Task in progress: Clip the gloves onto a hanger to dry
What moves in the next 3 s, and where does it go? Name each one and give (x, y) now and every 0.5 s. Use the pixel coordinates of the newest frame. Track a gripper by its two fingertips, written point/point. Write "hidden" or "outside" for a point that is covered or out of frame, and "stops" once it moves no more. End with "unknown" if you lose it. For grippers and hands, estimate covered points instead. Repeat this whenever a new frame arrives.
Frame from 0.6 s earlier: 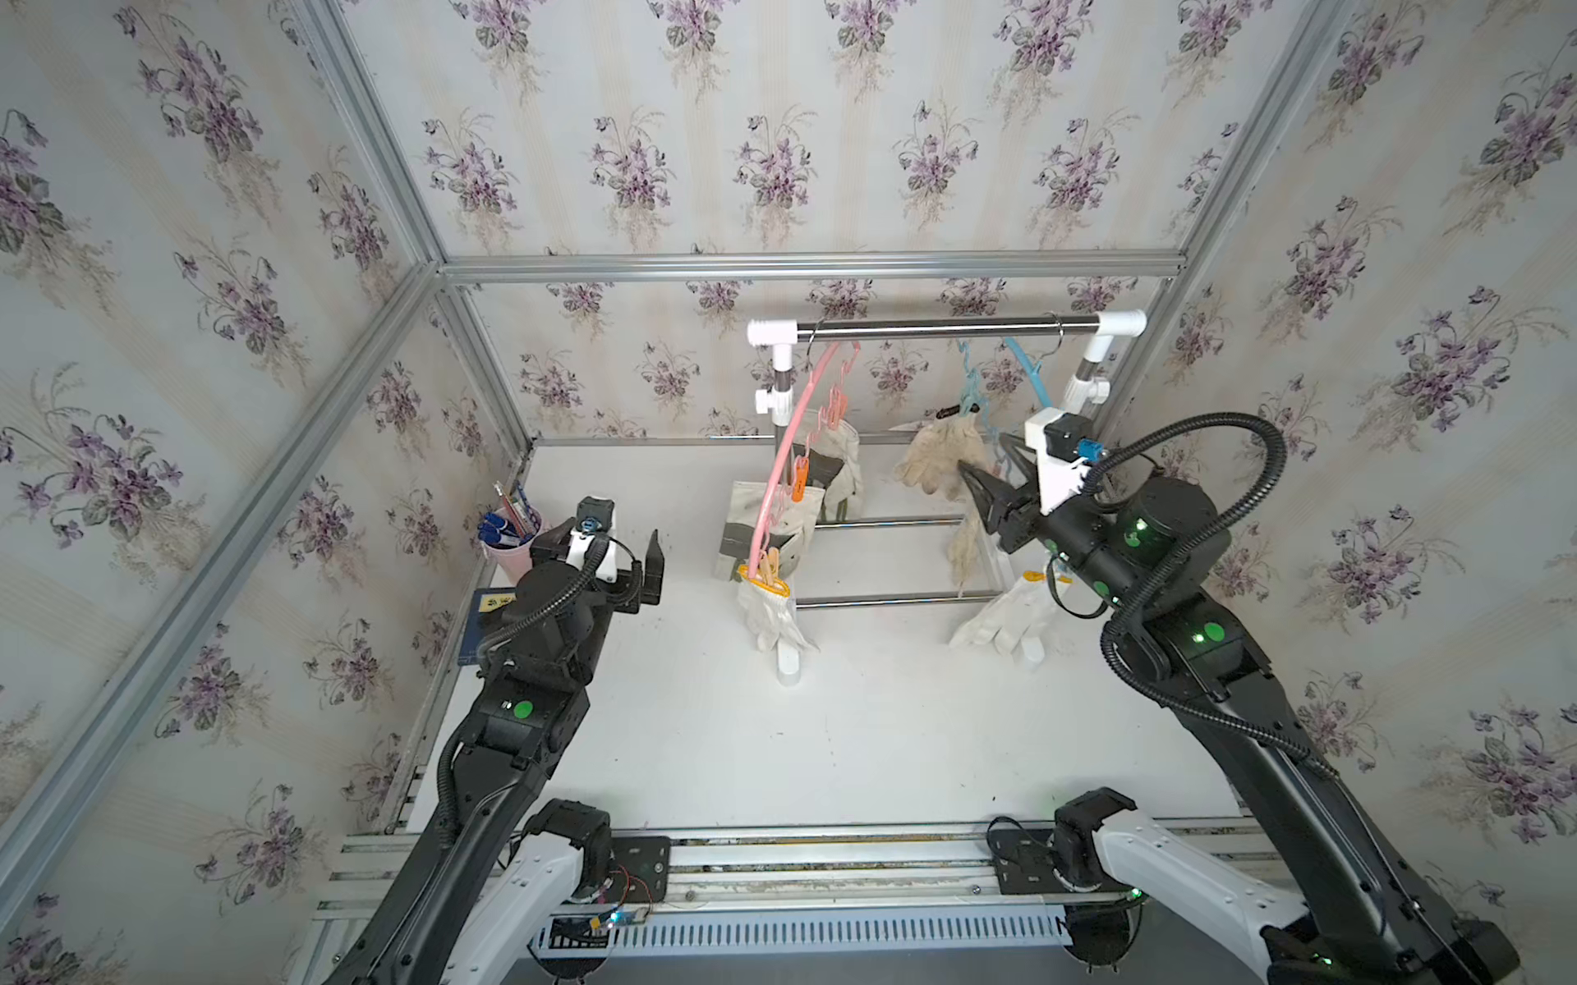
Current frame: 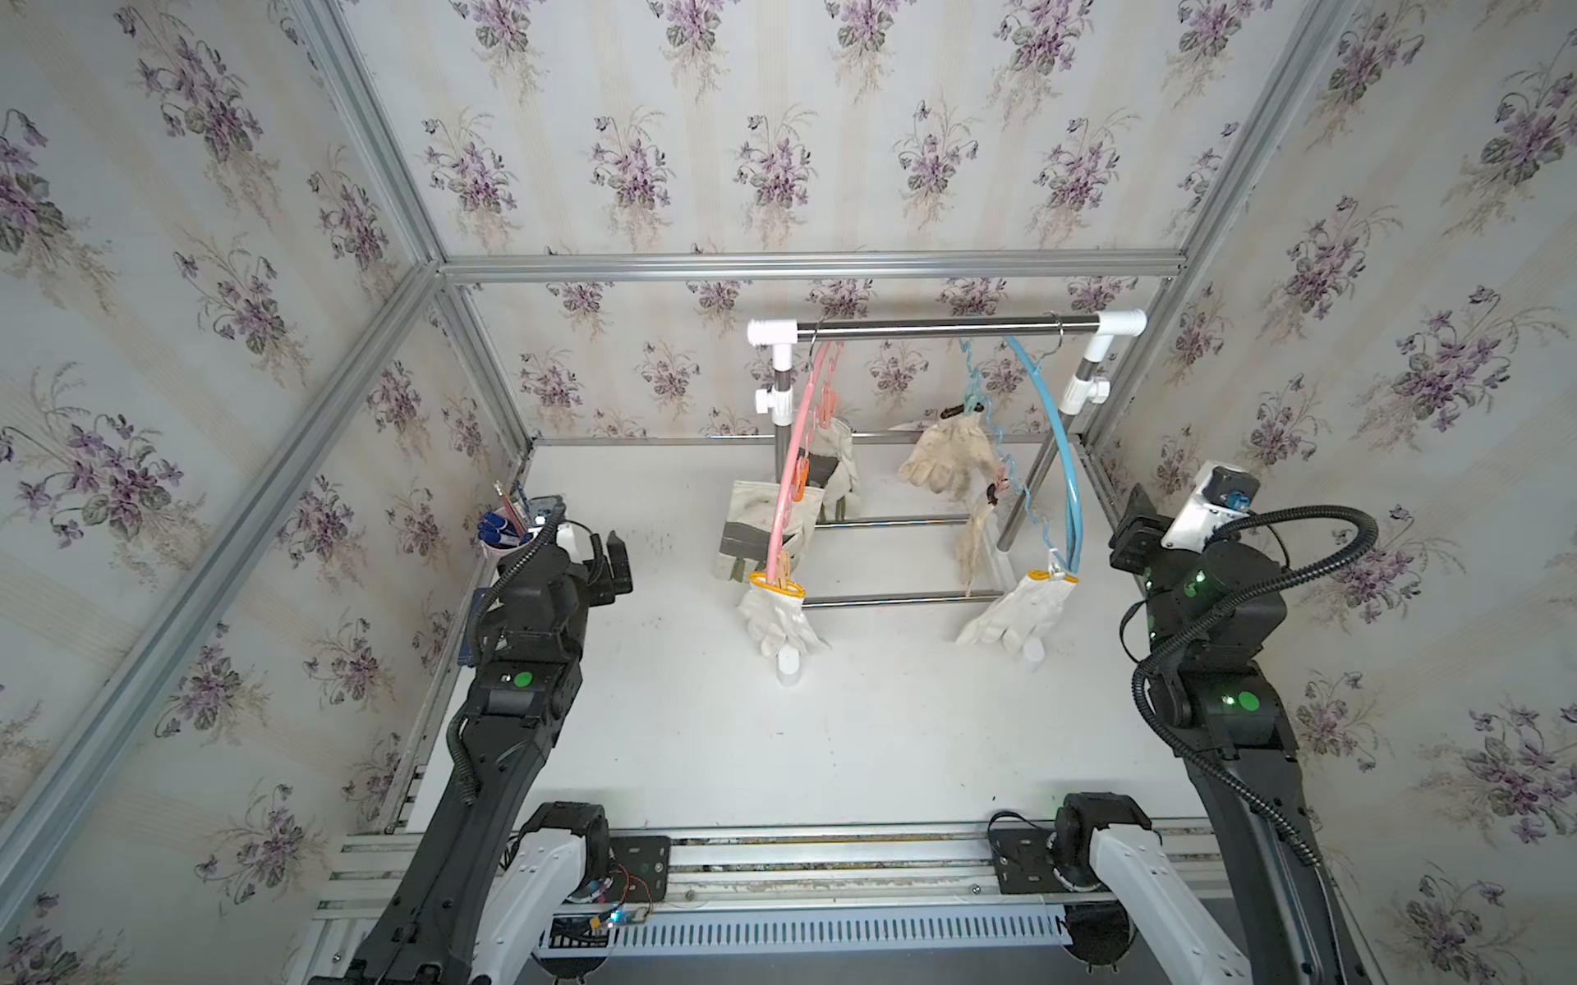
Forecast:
blue clip hanger: (1030, 443) (1030, 443) (1028, 443) (1018, 445) (1007, 443) (996, 436) (993, 433)
white glove with yellow cuff: (1018, 616) (1013, 616) (1008, 613) (972, 613) (940, 604) (918, 589) (909, 586)
dirty beige glove: (951, 453) (944, 453) (951, 451) (962, 449) (984, 452) (1008, 458) (1008, 458)
robot's left gripper: (538, 546)/(613, 537) (541, 605)/(610, 588) (559, 605)/(623, 592) (583, 572)/(644, 565) (597, 574)/(656, 571) stops
robot's right gripper: (1139, 488)/(1191, 501) (1111, 552)/(1154, 572) (1049, 585)/(1087, 596) (1024, 558)/(1058, 564) (1010, 563)/(1053, 570) stops

